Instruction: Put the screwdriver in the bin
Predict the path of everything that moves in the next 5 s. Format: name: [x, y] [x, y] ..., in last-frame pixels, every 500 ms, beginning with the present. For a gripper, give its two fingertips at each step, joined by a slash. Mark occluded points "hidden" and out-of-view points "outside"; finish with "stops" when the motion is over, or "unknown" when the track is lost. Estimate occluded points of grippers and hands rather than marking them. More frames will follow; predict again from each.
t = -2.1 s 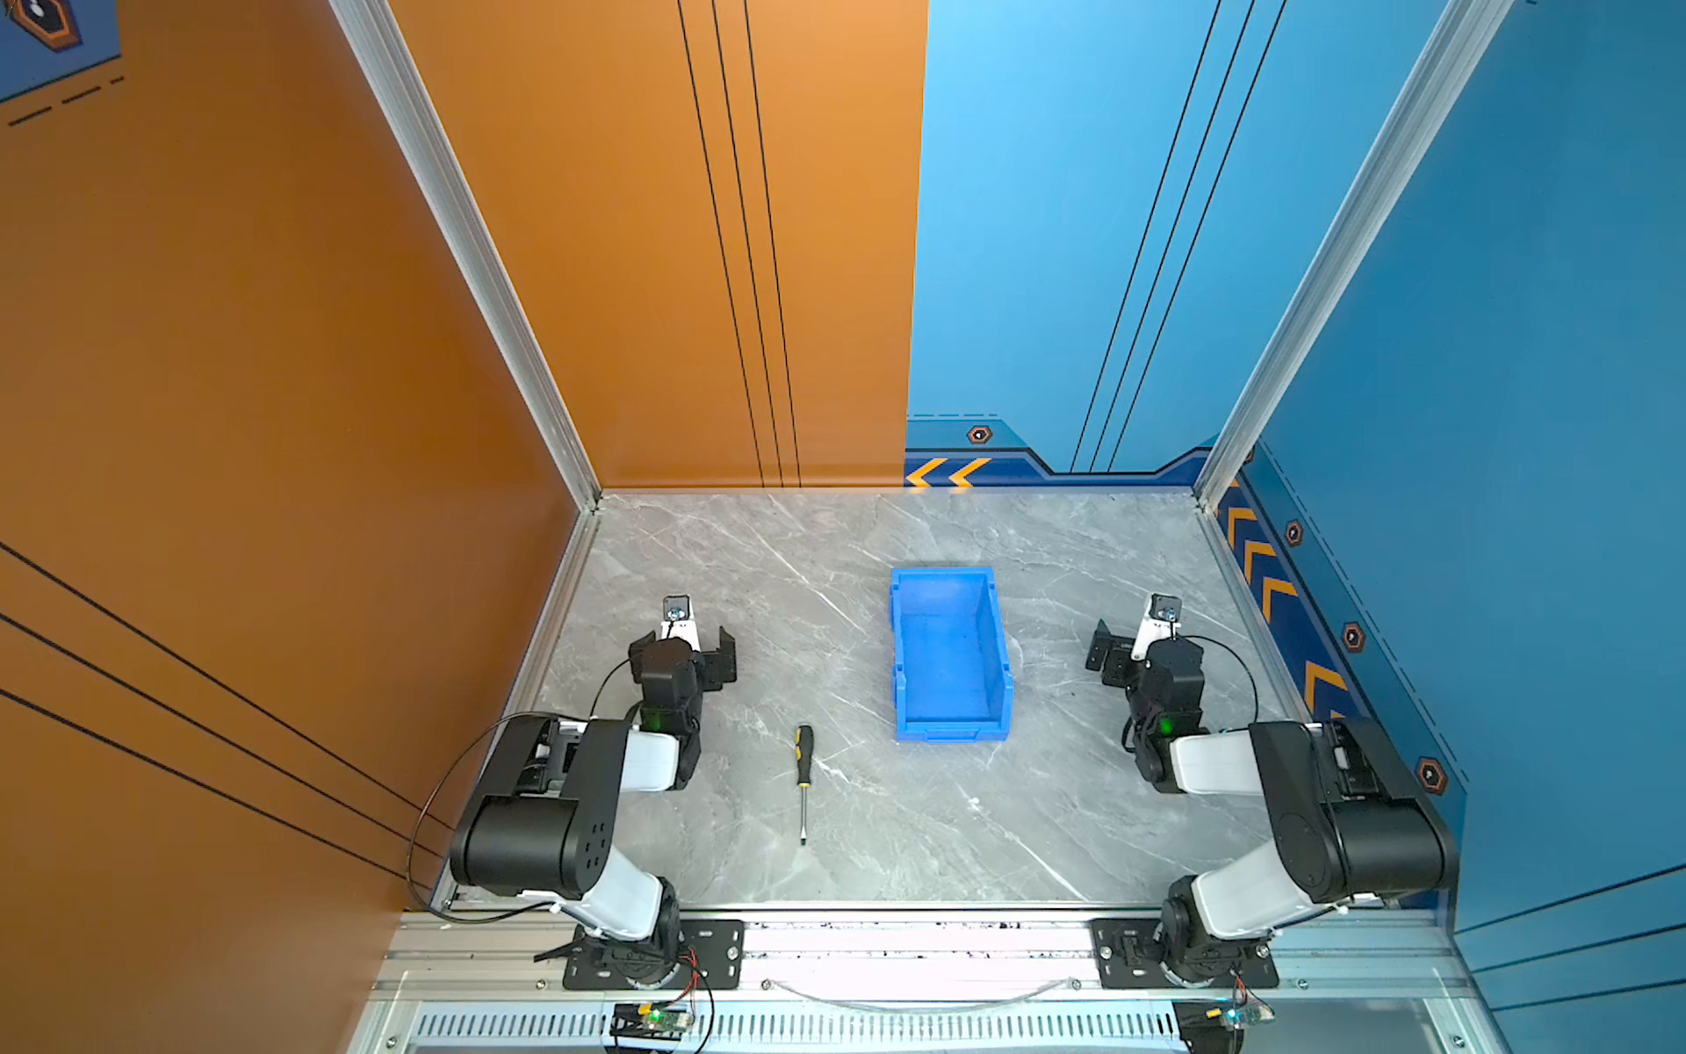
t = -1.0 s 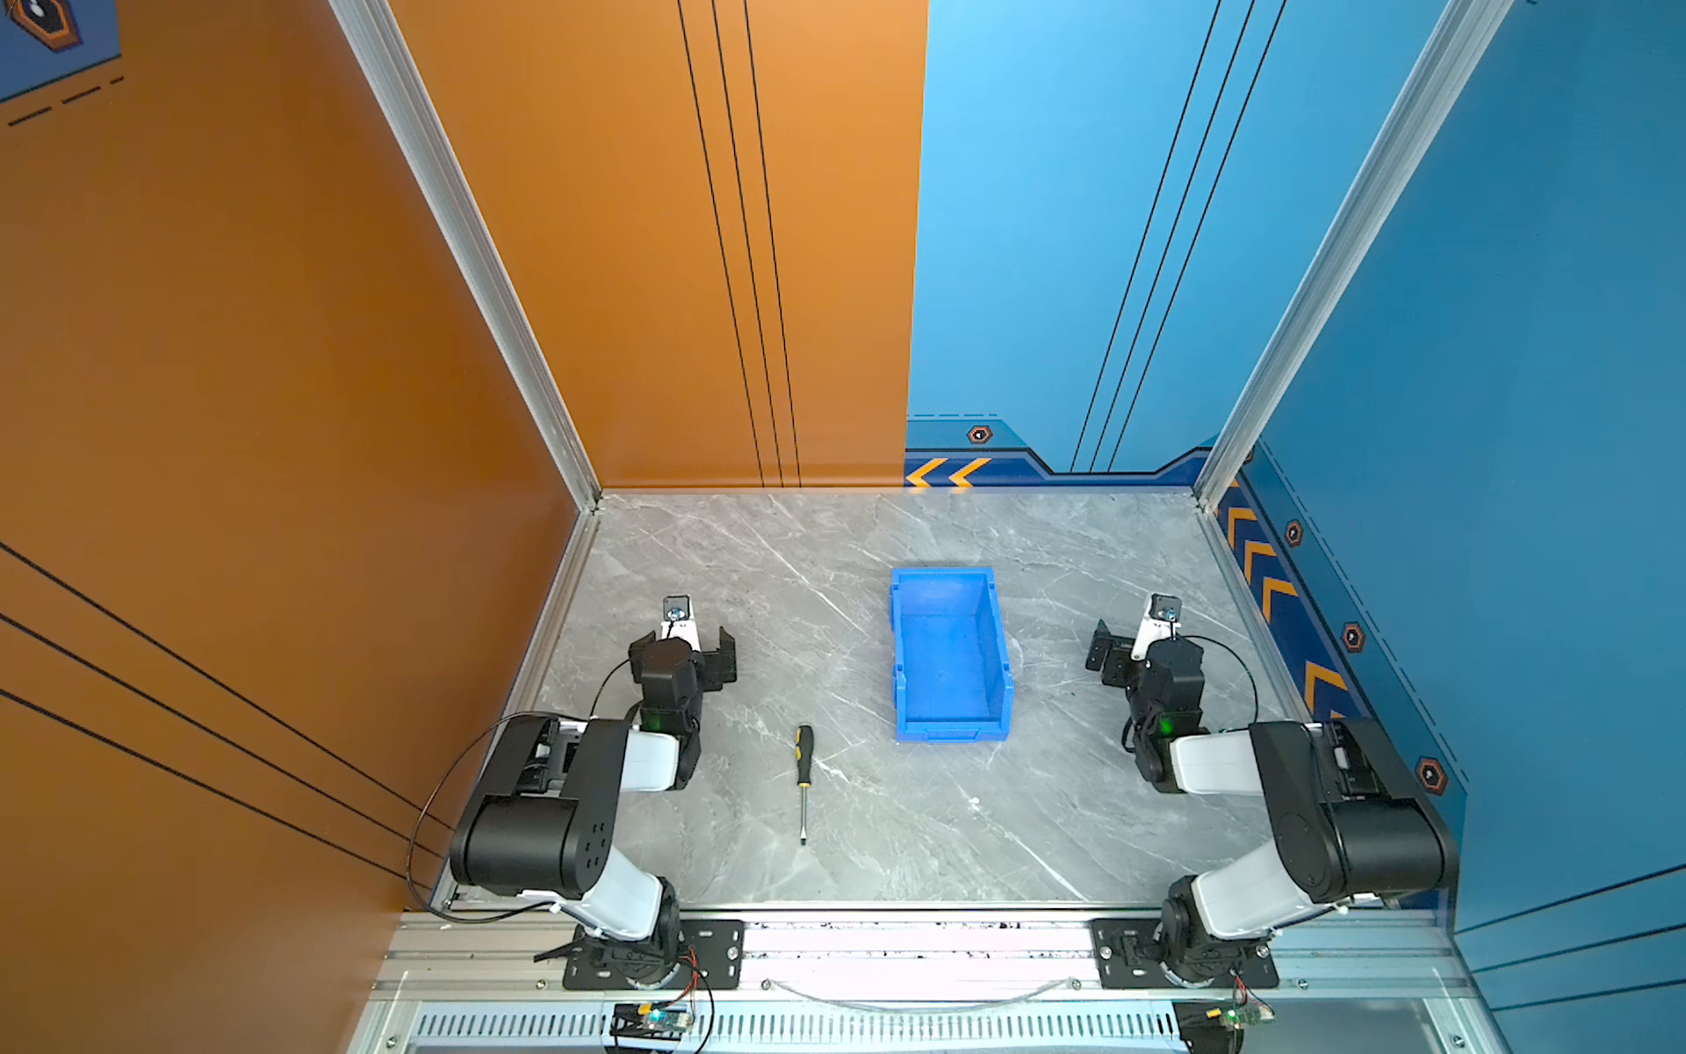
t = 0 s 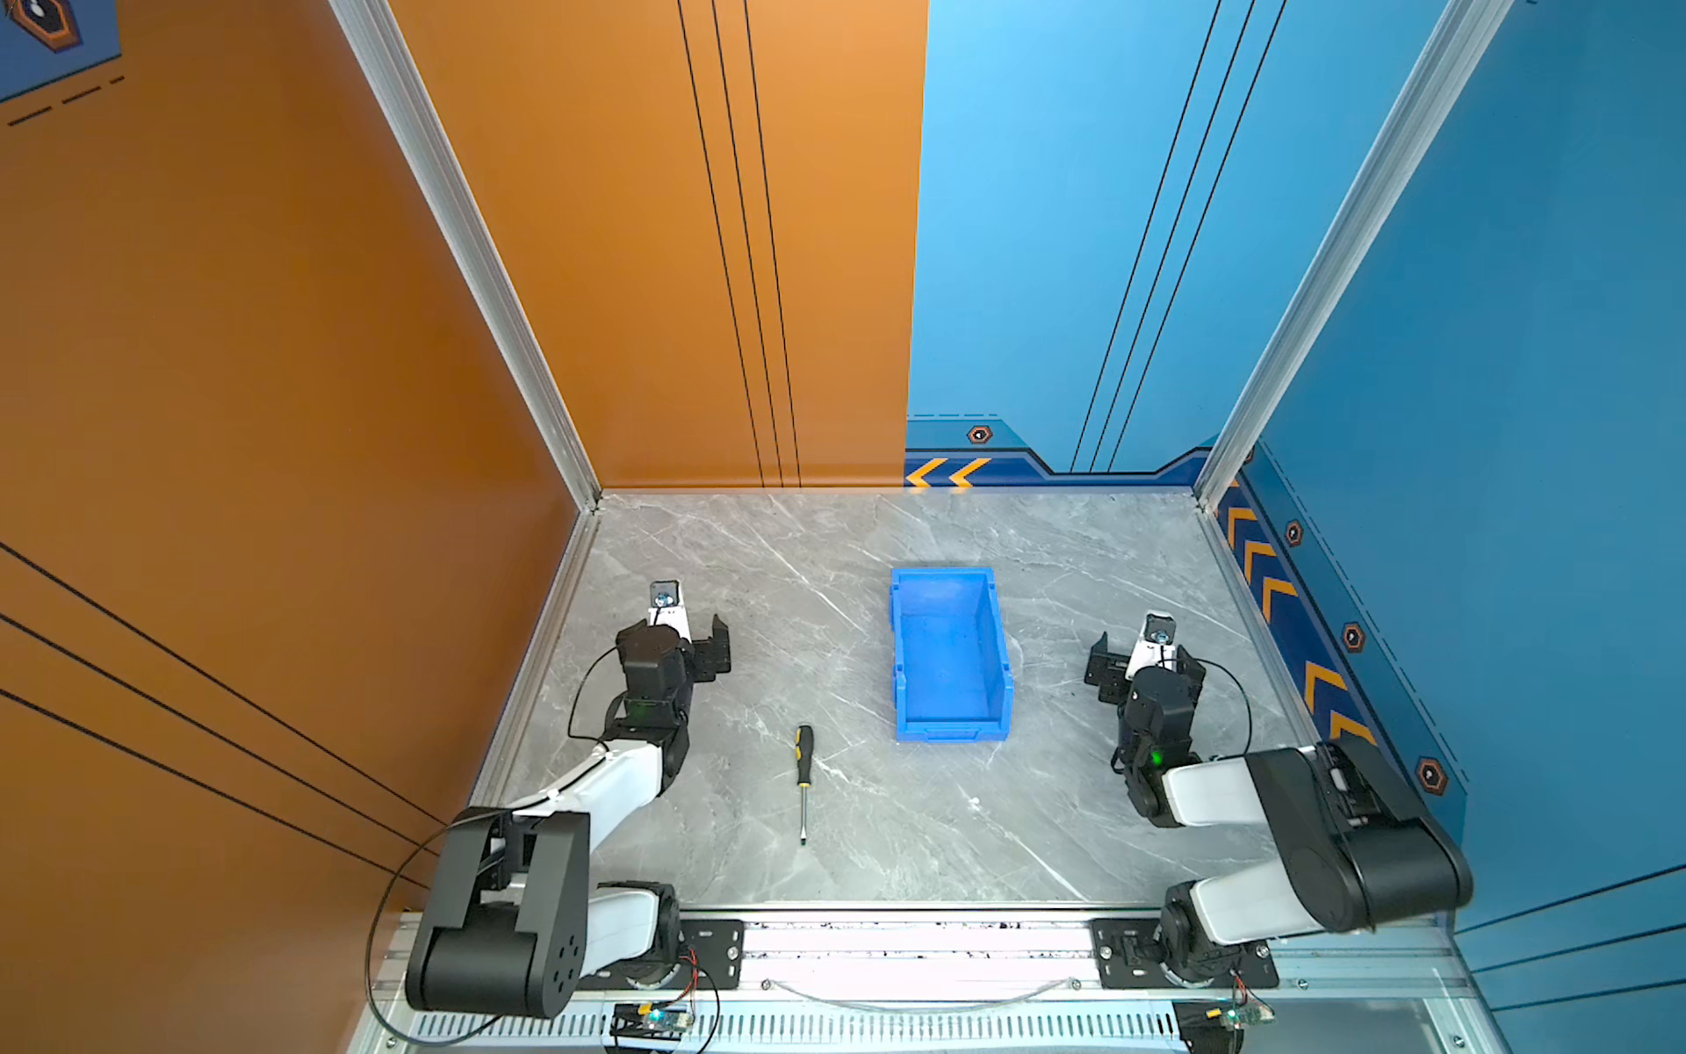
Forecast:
black and yellow screwdriver: [804, 777] [804, 777] [804, 777] [804, 777] [804, 777] [804, 777] [804, 777] [806, 777] [809, 777] [828, 728] [869, 656]
left gripper: [643, 624]/[717, 614] [657, 627]/[730, 621] [700, 645]/[771, 641] [751, 675]/[819, 672] [767, 701]/[830, 696] [777, 725]/[835, 722] [788, 743]/[830, 743] [796, 748]/[819, 748] [796, 748]/[817, 748] [817, 699]/[839, 699] [859, 627]/[880, 627]
right gripper: [1104, 632]/[1180, 643] [1110, 607]/[1184, 625] [1066, 644]/[1133, 654] [998, 698]/[1064, 696] [933, 743]/[996, 735] [906, 833]/[964, 804] [904, 841]/[964, 812] [922, 825]/[980, 801] [948, 809]/[1004, 788] [973, 762]/[1033, 749] [999, 717]/[1062, 711]

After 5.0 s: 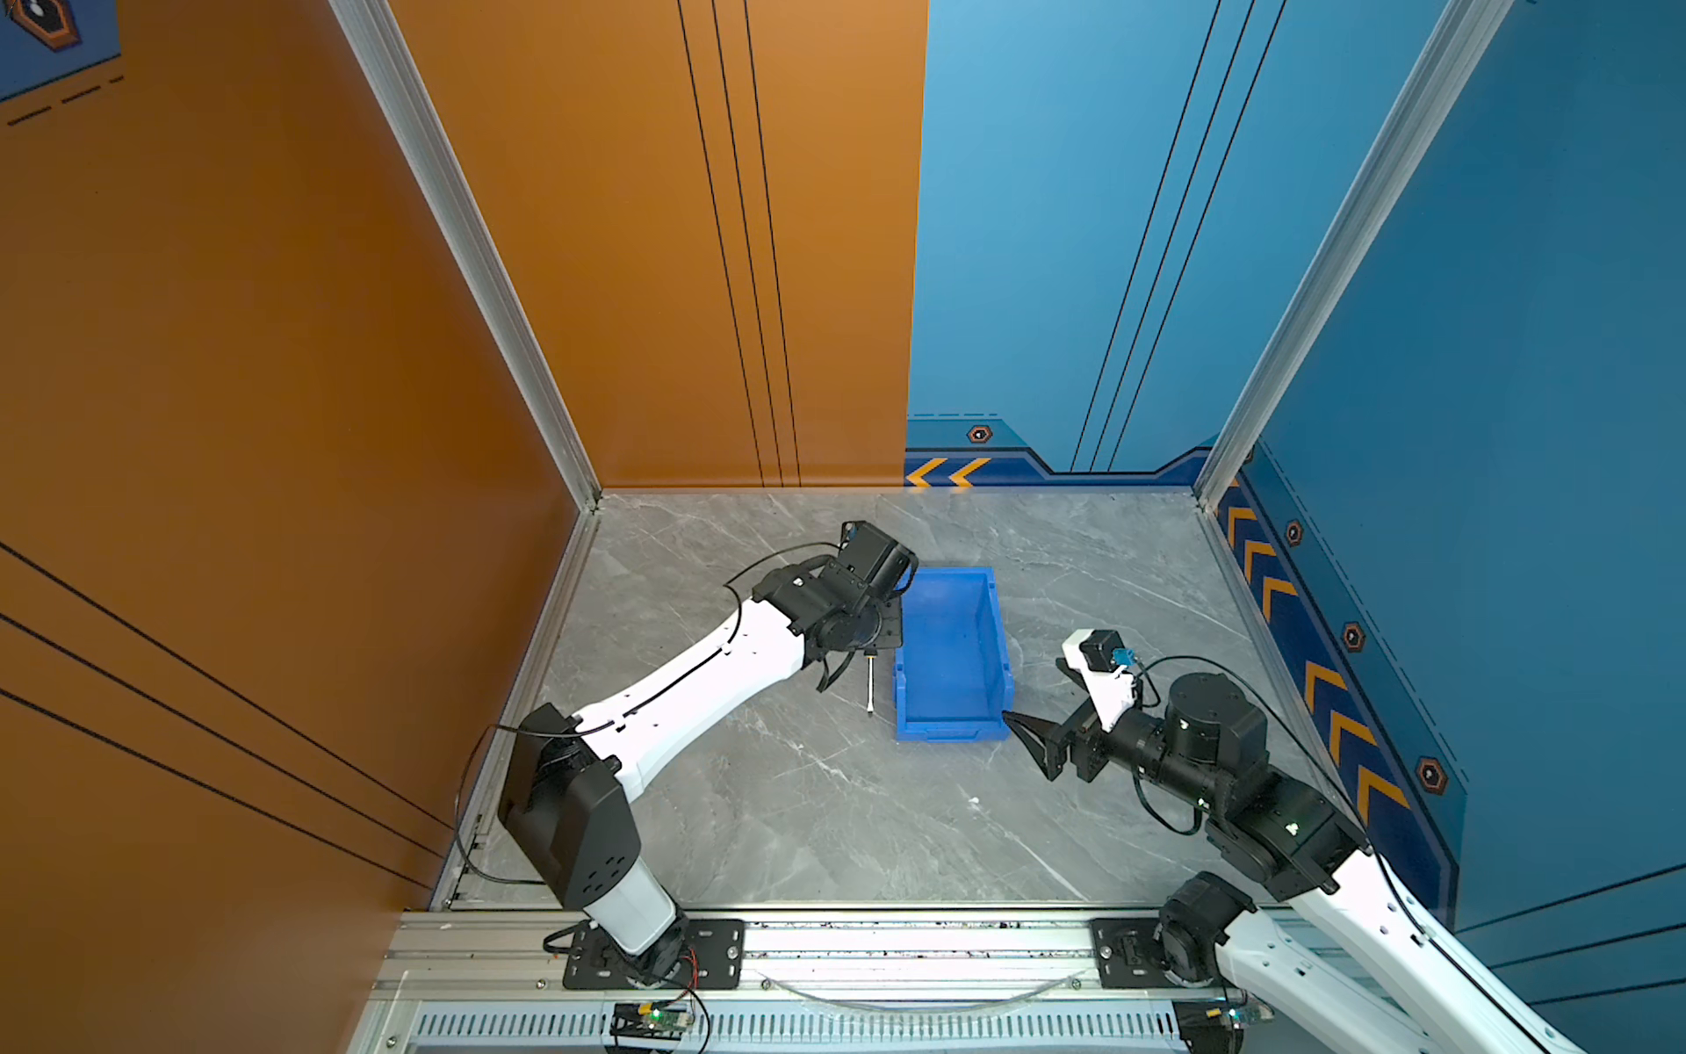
black and yellow screwdriver: [872, 651] [929, 635] [948, 643] [948, 652] stops
left gripper: [861, 622]/[882, 622] [918, 606]/[940, 606] [938, 617]/[959, 617] [938, 629]/[959, 629] [938, 636]/[959, 636] [938, 638]/[959, 638] [937, 638]/[963, 638] [932, 636]/[968, 637] [927, 629]/[975, 632] [920, 624]/[973, 632] [885, 627]/[944, 640]
right gripper: [1001, 714]/[1064, 709] [1010, 689]/[1072, 691] [1020, 681]/[1081, 686] [1023, 684]/[1084, 689] [1029, 688]/[1089, 694] [1034, 690]/[1094, 696] [1039, 687]/[1100, 695] [1044, 685]/[1104, 693] [1047, 682]/[1108, 693] [1066, 679]/[1130, 691] [1091, 675]/[1157, 689]

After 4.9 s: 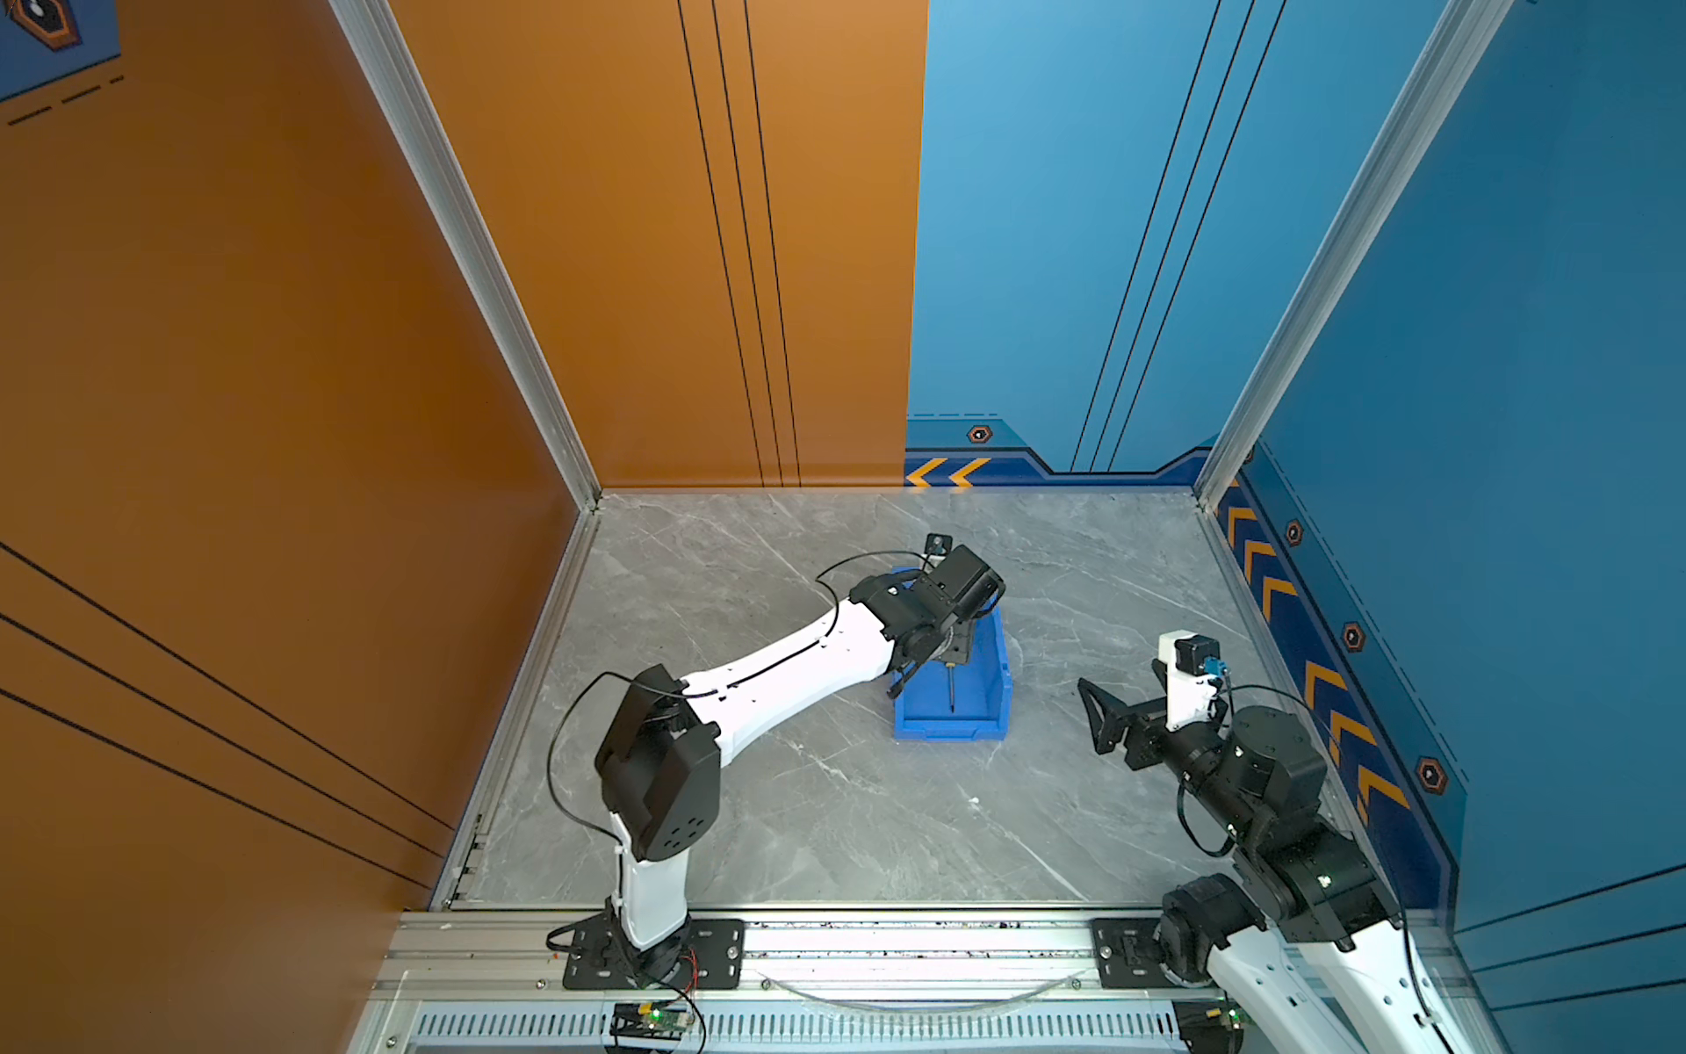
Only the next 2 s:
left gripper: [914, 619]/[972, 632] [804, 648]/[867, 661] [611, 688]/[674, 680] [611, 682]/[709, 672] [632, 646]/[709, 632]
right gripper: [1080, 677]/[1146, 690] [1120, 669]/[1188, 685] [1122, 672]/[1188, 685] [1109, 656]/[1175, 667] [1101, 630]/[1170, 638]

